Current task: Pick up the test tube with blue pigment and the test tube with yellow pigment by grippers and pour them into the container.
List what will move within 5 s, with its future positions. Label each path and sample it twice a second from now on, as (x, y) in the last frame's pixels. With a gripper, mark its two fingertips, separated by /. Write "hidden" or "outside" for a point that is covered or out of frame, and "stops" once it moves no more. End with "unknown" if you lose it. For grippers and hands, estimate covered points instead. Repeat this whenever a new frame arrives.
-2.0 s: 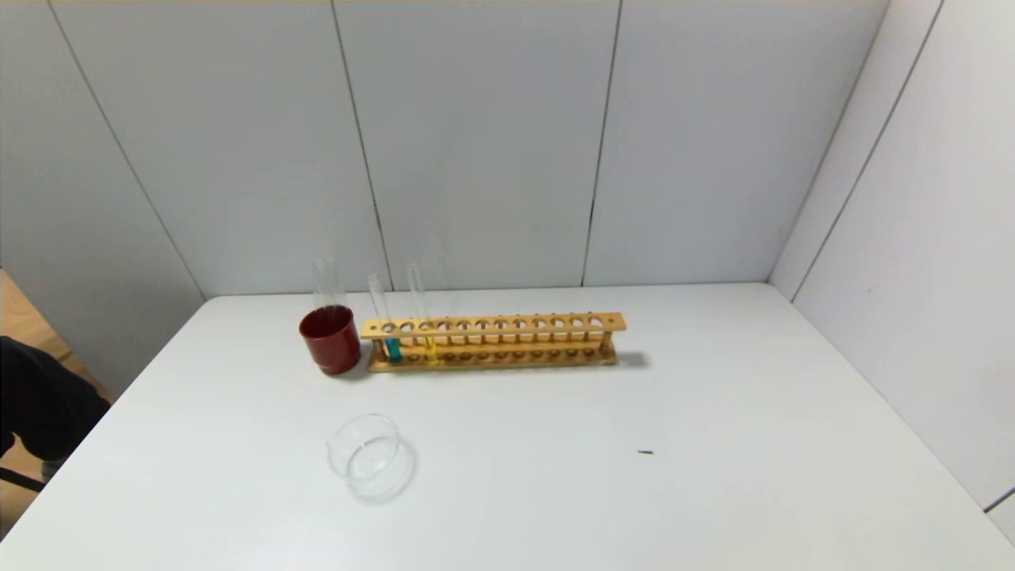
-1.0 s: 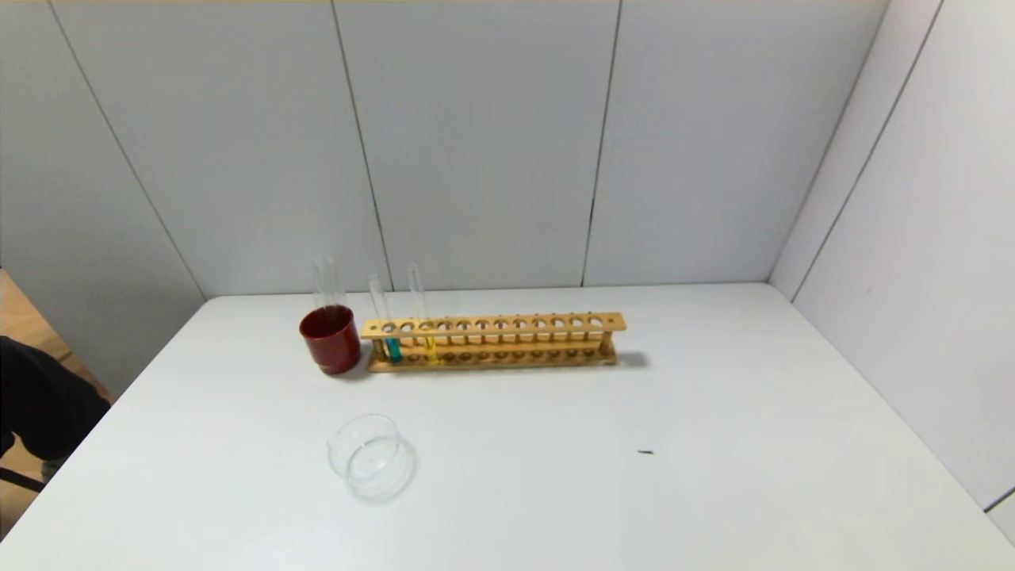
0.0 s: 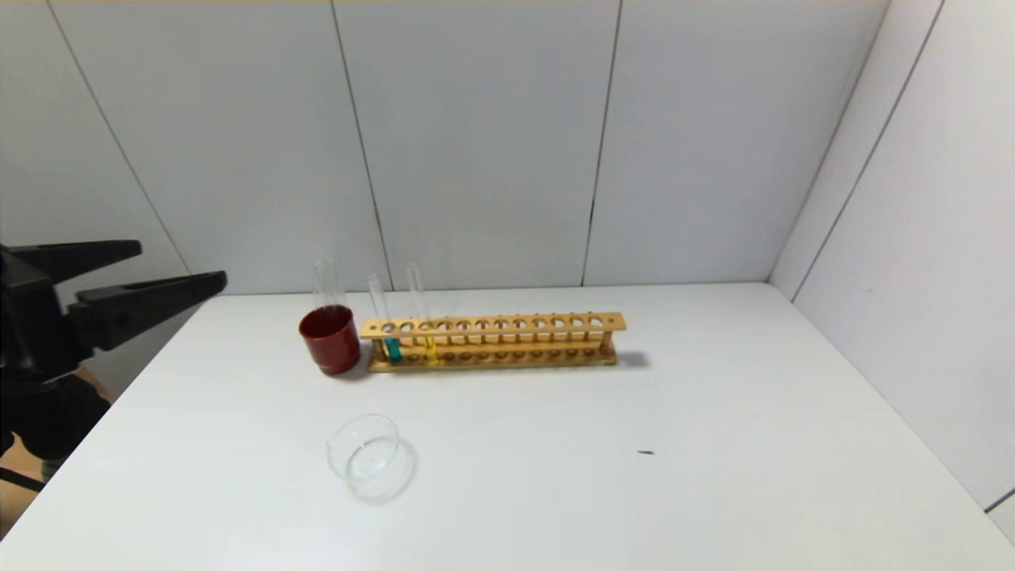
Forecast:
test tube with blue pigment: (385, 319) (385, 319) (385, 319) (385, 319) (385, 319) (385, 319) (385, 319) (375, 288) (331, 240) (231, 305) (212, 352)
robot's left gripper: (144, 254)/(216, 278) (257, 276)/(318, 292) (314, 288)/(367, 303) (337, 291)/(387, 303) (356, 287)/(404, 298) (374, 292)/(398, 298) (388, 294)/(395, 296) (376, 266)/(385, 268) (327, 203)/(336, 205) (200, 267)/(213, 271) (215, 334)/(225, 344)

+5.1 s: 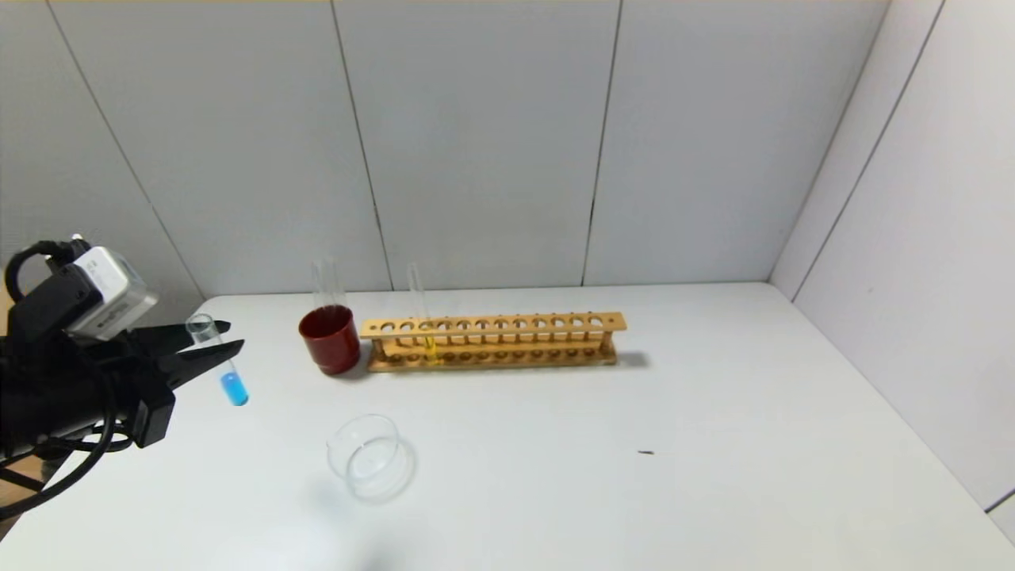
test tube with blue pigment: (219, 360) (281, 335) (289, 353) (296, 352) (311, 346) (313, 365) (317, 358) (326, 353) (329, 344) (333, 344) (338, 342)
robot's left gripper: (228, 335)/(237, 346) (294, 318)/(300, 331) (299, 351)/(301, 365) (307, 347)/(310, 361) (331, 349)/(334, 361) (328, 372)/(329, 385) (337, 370)/(337, 382) (343, 364)/(342, 376) (344, 358)/(343, 369) (349, 361)/(347, 371) (355, 361)/(353, 371)

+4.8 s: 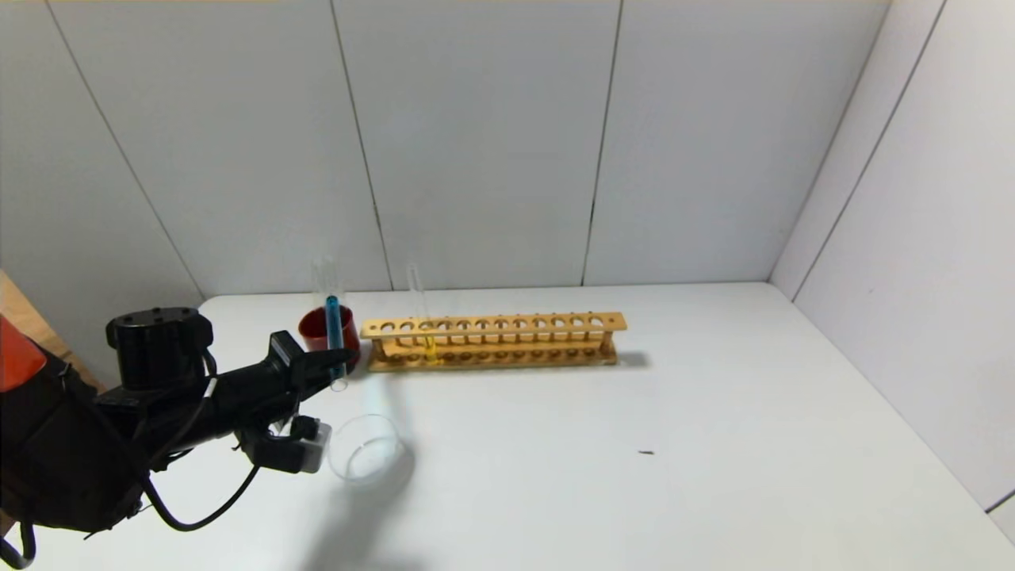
test tube with blue pigment: (335, 343) (342, 341) (349, 339) (346, 337) (343, 335) (340, 333) (338, 335) (342, 337) (347, 336) (346, 317) (349, 314)
robot's left gripper: (353, 361)/(351, 371) (361, 359)/(359, 368) (367, 357)/(365, 367) (365, 358)/(363, 367) (359, 352)/(357, 361) (358, 352)/(356, 361) (355, 354)/(352, 363) (362, 358)/(359, 366) (364, 358)/(361, 366) (363, 345)/(359, 352) (365, 343)/(361, 349)

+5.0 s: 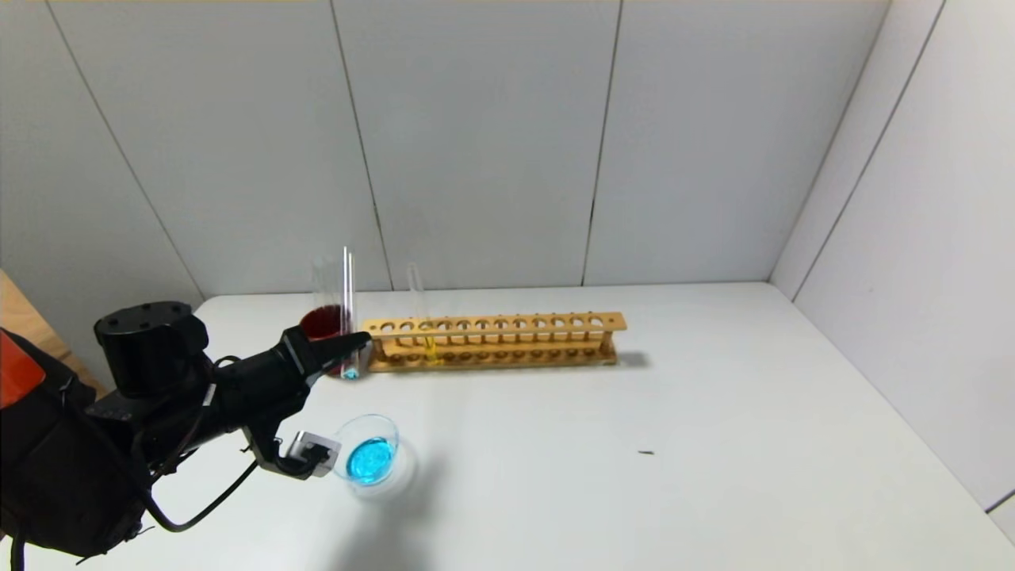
test tube with blue pigment: (349, 314) (345, 302) (344, 296) (327, 283) (243, 238) (231, 238) (273, 259) (286, 279) (301, 300) (312, 312) (316, 316)
robot's left gripper: (365, 343)/(361, 349) (362, 334)/(358, 339) (362, 331)/(358, 336) (352, 316)/(349, 322) (279, 242)/(284, 254) (230, 216)/(245, 222) (262, 236)/(276, 236) (276, 254)/(288, 252) (289, 276)/(300, 274) (301, 286)/(312, 285) (301, 291)/(312, 289)

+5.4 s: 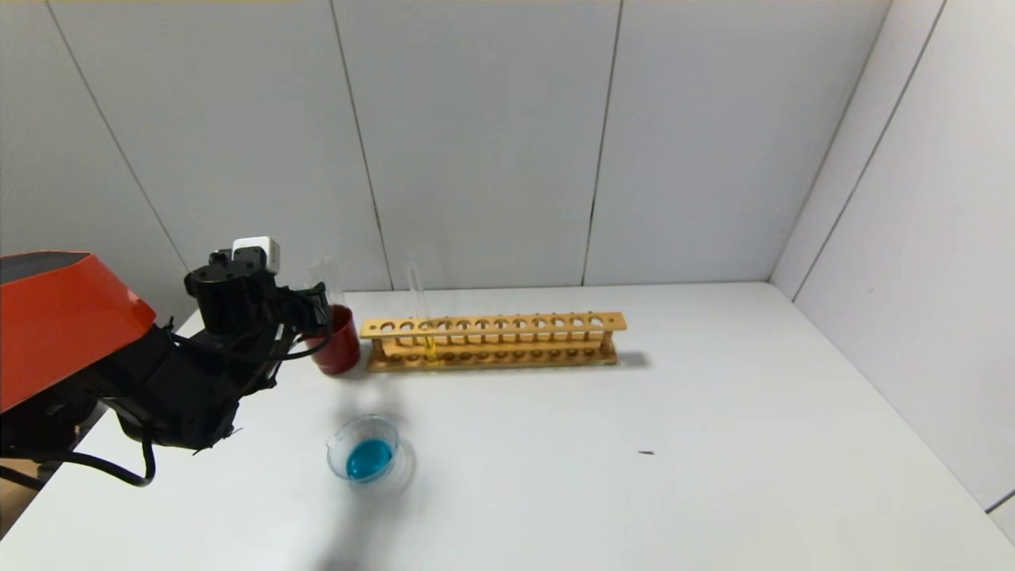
test tube with yellow pigment: (423, 314) (423, 314) (423, 314) (423, 314) (423, 314) (423, 314) (423, 314) (422, 312) (422, 311) (415, 282) (409, 253)
robot's left gripper: (294, 293)/(322, 289) (270, 284)/(335, 277) (287, 267)/(361, 273) (344, 284)/(415, 298) (371, 295)/(436, 304) (377, 281)/(436, 286) (397, 283)/(432, 287) (417, 285)/(426, 286) (418, 283)/(426, 284) (411, 256)/(420, 257) (402, 224)/(411, 225)

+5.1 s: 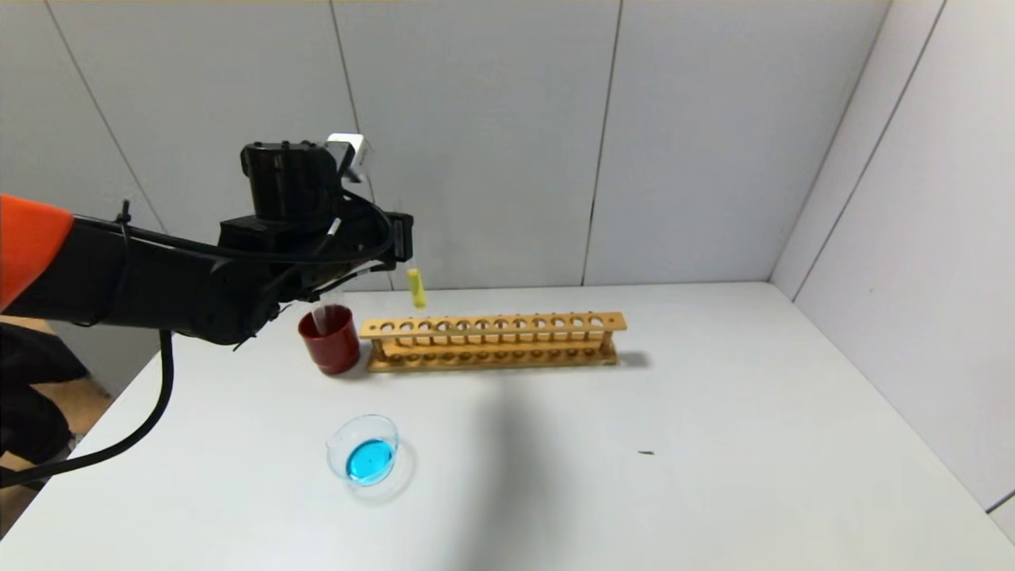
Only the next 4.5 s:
test tube with yellow pigment: (408, 249) (374, 281) (340, 314) (310, 341) (301, 348) (301, 356) (309, 366) (302, 367) (316, 346) (326, 344)
robot's left gripper: (400, 221)/(410, 222) (381, 232)/(391, 235) (321, 285)/(331, 290) (305, 316)/(311, 325) (294, 343)/(299, 354) (318, 350)/(320, 363) (320, 359)/(323, 372) (303, 372)/(307, 385) (316, 353)/(319, 365) (333, 351)/(336, 362)

